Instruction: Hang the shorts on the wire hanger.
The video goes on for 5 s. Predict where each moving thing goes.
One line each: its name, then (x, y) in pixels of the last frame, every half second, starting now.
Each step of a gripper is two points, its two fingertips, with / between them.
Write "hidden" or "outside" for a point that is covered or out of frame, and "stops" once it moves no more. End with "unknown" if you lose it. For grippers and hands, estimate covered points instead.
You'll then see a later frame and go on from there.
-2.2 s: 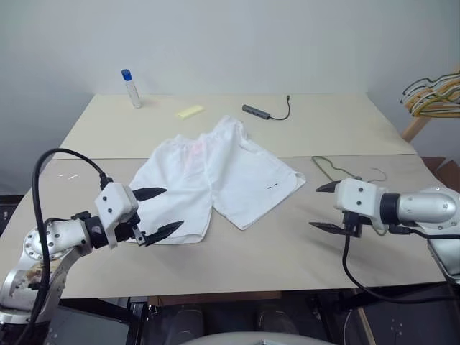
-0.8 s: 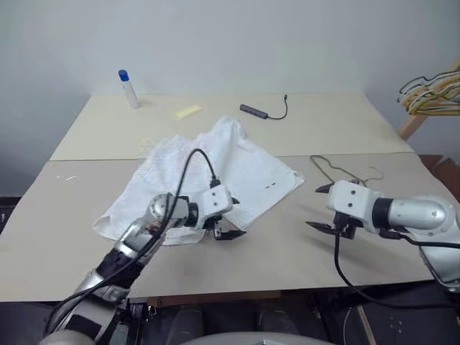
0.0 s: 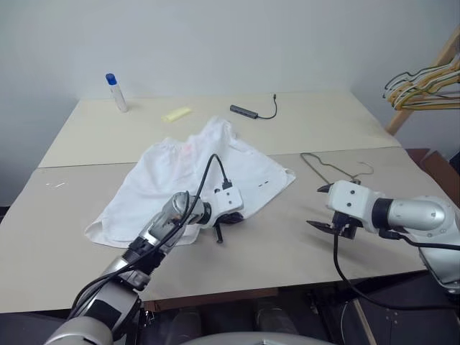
white shorts: (192, 185) (179, 199) (166, 200) (161, 200) (158, 201) (158, 201) (154, 202) (144, 208) (137, 213) (158, 200) (200, 179)
left gripper: (241, 213)/(244, 218) (174, 238)/(175, 242) (137, 221)/(137, 238) (174, 221)/(174, 250) (206, 231)/(209, 262) (208, 244)/(213, 263) (198, 256)/(201, 261) (166, 264)/(170, 270) (147, 267)/(151, 274) (159, 239)/(161, 244) (175, 200)/(176, 203)
right gripper: (317, 190)/(306, 221) (312, 191)/(303, 221) (309, 191)/(301, 221) (308, 192)/(300, 223) (308, 192)/(299, 223) (307, 191)/(298, 221) (289, 187)/(283, 216) (252, 177)/(254, 204) (233, 174)/(236, 190) (247, 171)/(249, 175) (277, 170)/(277, 174)

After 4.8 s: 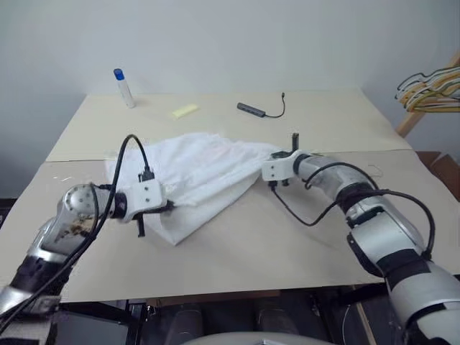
white shorts: (190, 181) (214, 176) (207, 198) (203, 216) (203, 216) (200, 216) (195, 218) (198, 217) (198, 217) (200, 216) (202, 216)
green wire hanger: (349, 183) (341, 180) (345, 182) (348, 183) (348, 183) (344, 182) (338, 179) (335, 184) (305, 132) (260, 130) (238, 136)
left gripper: (173, 203)/(175, 207) (178, 194)/(178, 198) (137, 247)/(139, 250) (134, 263)/(124, 283) (157, 223)/(145, 266) (184, 208)/(182, 250) (192, 211)/(190, 254) (195, 201)/(198, 242) (204, 155)/(224, 162) (219, 138)/(231, 136) (221, 129)/(225, 127)
right gripper: (271, 155)/(271, 158) (285, 193)/(285, 197) (279, 234)/(279, 239) (273, 239)/(275, 257) (306, 190)/(296, 219) (331, 194)/(323, 201) (330, 203)/(328, 206) (339, 200)/(339, 203) (316, 163)/(315, 165) (277, 160)/(276, 163) (257, 167)/(256, 170)

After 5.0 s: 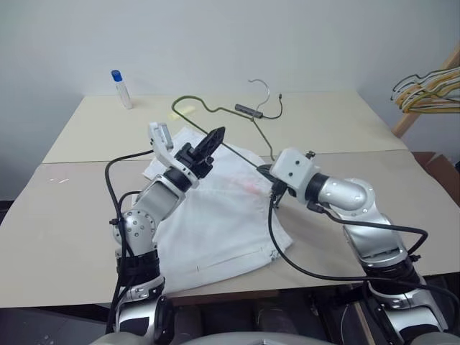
green wire hanger: (238, 136) (242, 138) (218, 117) (219, 117) (224, 114) (233, 110) (249, 101) (307, 170) (322, 203) (317, 211) (307, 208)
left gripper: (221, 129)/(225, 127) (229, 134)/(233, 133) (198, 115)/(200, 119) (193, 117)/(195, 120) (197, 123)/(199, 129) (205, 133)/(207, 142) (211, 155)/(218, 173) (193, 175)/(201, 201) (191, 182)/(200, 210) (194, 183)/(203, 211) (194, 184)/(203, 212)
right gripper: (257, 167)/(256, 170) (252, 163)/(245, 175) (282, 179)/(274, 208) (255, 190)/(251, 210) (248, 194)/(245, 208) (249, 196)/(247, 204) (254, 193)/(252, 196) (313, 234)/(311, 236) (335, 255)/(334, 257) (338, 259)/(336, 262) (332, 255)/(330, 258)

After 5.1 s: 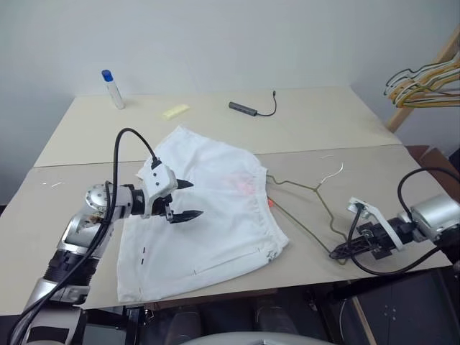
white shorts: (198, 216) (203, 214) (206, 211) (211, 200) (201, 206) (192, 217) (188, 219) (187, 218) (185, 217) (183, 216) (180, 217)
green wire hanger: (305, 207) (292, 196) (286, 183) (276, 152) (252, 154) (232, 173) (225, 181) (222, 176) (217, 165) (213, 156) (209, 150)
left gripper: (194, 185)/(203, 212) (195, 183)/(206, 211) (196, 184)/(207, 211) (186, 134)/(202, 168) (184, 113)/(192, 152) (192, 139)/(187, 176) (197, 163)/(192, 190) (193, 165)/(194, 183) (185, 159)/(189, 171) (179, 153)/(185, 163) (175, 148)/(181, 158)
right gripper: (331, 254)/(329, 257) (316, 239)/(314, 241) (303, 225)/(302, 228) (296, 199)/(294, 202) (285, 196)/(284, 199) (279, 204)/(278, 207) (277, 207)/(275, 210) (280, 197)/(276, 205) (291, 172)/(280, 192) (291, 172)/(275, 191) (263, 201)/(249, 211)

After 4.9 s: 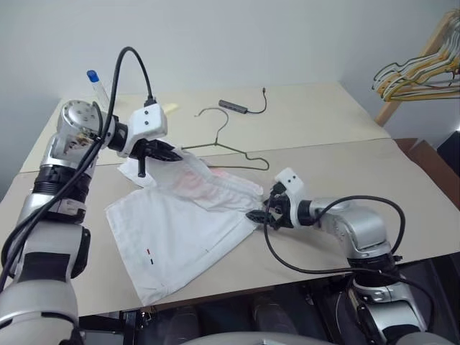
white shorts: (180, 218) (183, 212) (193, 209) (203, 206) (211, 199) (214, 195) (214, 198) (215, 200) (218, 200) (221, 200) (266, 191)
green wire hanger: (211, 151) (205, 146) (204, 151) (203, 157) (209, 149) (209, 148) (210, 153) (212, 155) (220, 153) (228, 151) (298, 141)
left gripper: (176, 149)/(183, 159) (169, 144)/(177, 155) (167, 149)/(176, 159) (166, 153)/(174, 163) (170, 145)/(178, 155) (170, 144)/(178, 153) (171, 147)/(178, 157) (172, 145)/(180, 157) (174, 124)/(183, 148) (176, 103)/(187, 139) (187, 83)/(204, 119)
right gripper: (263, 203)/(246, 214) (264, 196)/(262, 198) (274, 186)/(272, 188) (284, 177)/(282, 179) (280, 147)/(277, 149) (265, 139)/(263, 143) (262, 147)/(258, 161) (260, 154)/(253, 174) (264, 158)/(258, 172) (267, 163)/(263, 170) (322, 163)/(319, 167)

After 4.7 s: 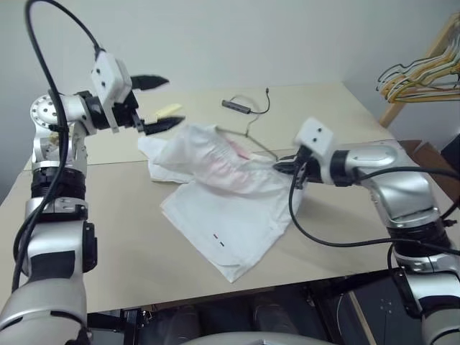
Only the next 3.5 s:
white shorts: (225, 196) (294, 188) (364, 176) (408, 168) (411, 173) (410, 176) (412, 179) (416, 182)
green wire hanger: (241, 144) (337, 139) (395, 137) hidden hidden hidden hidden hidden
left gripper: (170, 80)/(185, 118) (199, 85)/(216, 120) (221, 89)/(240, 122) (229, 99)/(251, 131) (233, 110)/(256, 142) (236, 111)/(259, 144) (231, 112)/(253, 146) (207, 116)/(230, 147)
right gripper: (275, 162)/(272, 167) (353, 163)/(350, 168) (418, 151)/(416, 155) (446, 132)/(444, 135) outside outside outside (450, 48)/(459, 66)

